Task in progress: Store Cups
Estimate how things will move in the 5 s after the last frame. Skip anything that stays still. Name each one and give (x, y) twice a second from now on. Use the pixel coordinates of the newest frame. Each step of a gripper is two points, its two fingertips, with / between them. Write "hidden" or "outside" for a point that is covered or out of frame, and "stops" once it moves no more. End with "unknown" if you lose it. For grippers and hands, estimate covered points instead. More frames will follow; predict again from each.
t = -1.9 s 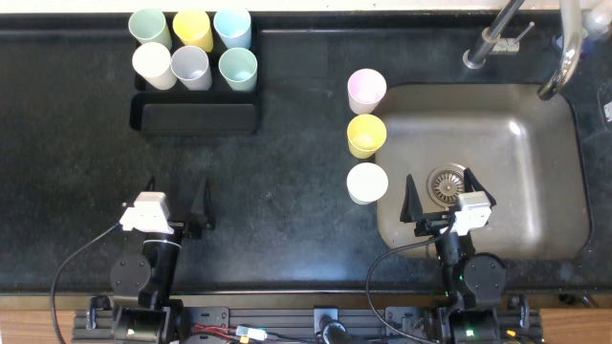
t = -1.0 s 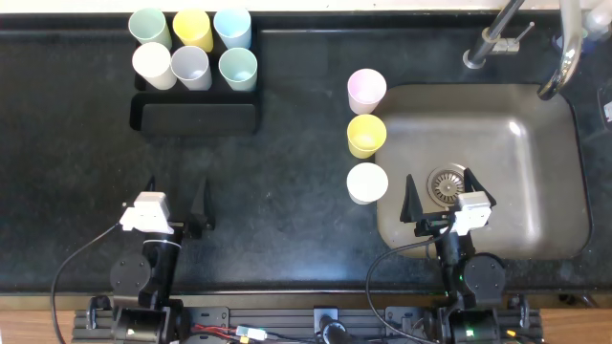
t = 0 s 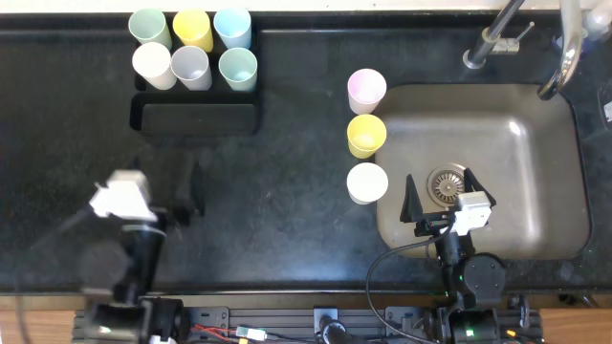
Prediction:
pink cup: (366, 91) (366, 91) (366, 91) (367, 89) (368, 83) (320, 53) (202, 40) (139, 94) (143, 103) (145, 105) (146, 107)
robot's left gripper: (136, 154)/(190, 155) (194, 11)/(255, 13) (328, 86)/(380, 83) (324, 87)/(370, 78) (337, 92)/(356, 88) (339, 71)/(339, 71) (122, 31)/(122, 30) (129, 110)/(130, 109) (129, 117)/(129, 117) (138, 121)/(138, 121) (137, 122)/(139, 115)

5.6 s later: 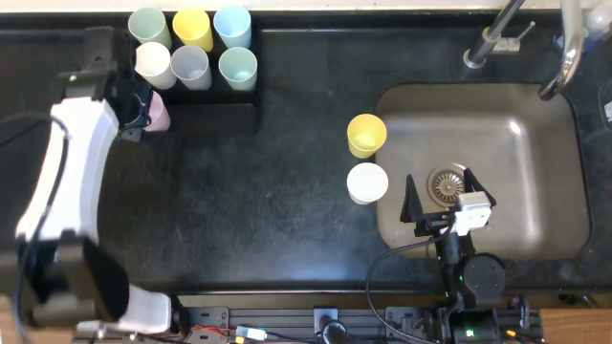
yellow cup: (366, 136) (366, 136) (366, 136) (366, 136) (365, 135) (358, 129) (206, 73) (178, 78) (189, 102) stops
robot's left gripper: (132, 124)/(135, 100) (228, 60)/(279, 39) (331, 126)/(381, 124) (330, 136)/(375, 134) (343, 133)/(359, 132) (345, 129)/(345, 129) (185, 66)/(185, 66) (173, 101)/(173, 101) (185, 118)/(185, 118) stops

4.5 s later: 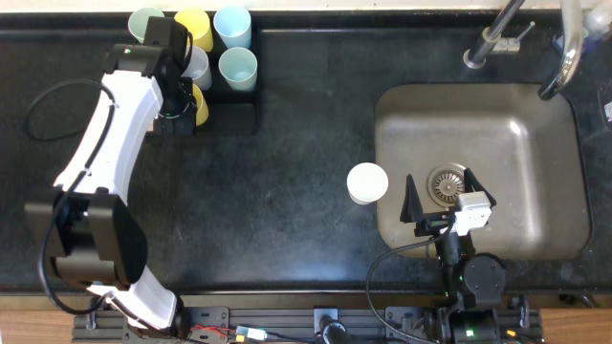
robot's left gripper: (184, 118)/(184, 118) (185, 119)/(185, 119) (183, 124)/(183, 112) (125, 74)/(133, 32) (86, 103)/(156, 106) (144, 163)/(200, 170) (157, 172)/(208, 179) stops
robot's right gripper: (414, 177)/(468, 171) (414, 177)/(468, 171) (414, 177)/(468, 171) (414, 177)/(468, 171) (414, 177)/(468, 171) (414, 177)/(468, 171) (414, 177)/(468, 171) (414, 177)/(468, 171) (414, 177)/(468, 171) (411, 164)/(465, 158) (390, 168)/(439, 160)

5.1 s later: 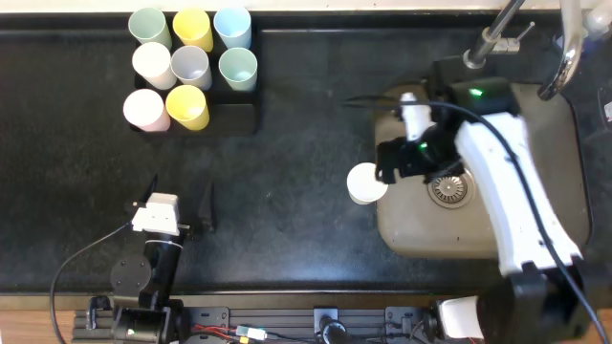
white cup: (367, 183) (367, 183) (367, 182) (349, 152) (294, 109) (242, 101) (239, 99) (238, 104) stops
robot's right gripper: (384, 180)/(429, 171) (380, 191)/(421, 179) (382, 185)/(401, 180) (383, 175)/(383, 175) (310, 88)/(310, 88) (262, 110)/(262, 110) (262, 102)/(262, 102) (262, 108)/(262, 108) (259, 112)/(262, 111) (251, 111)/(267, 109) (245, 77)/(291, 71)

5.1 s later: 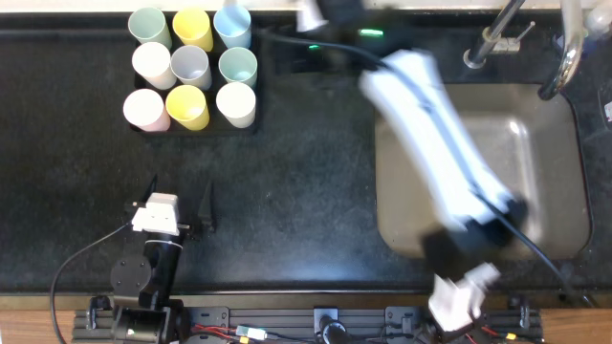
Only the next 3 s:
robot's right gripper: (269, 59)/(319, 52) (399, 128)/(457, 112) (412, 165)/(472, 153) (412, 175)/(466, 170) stops

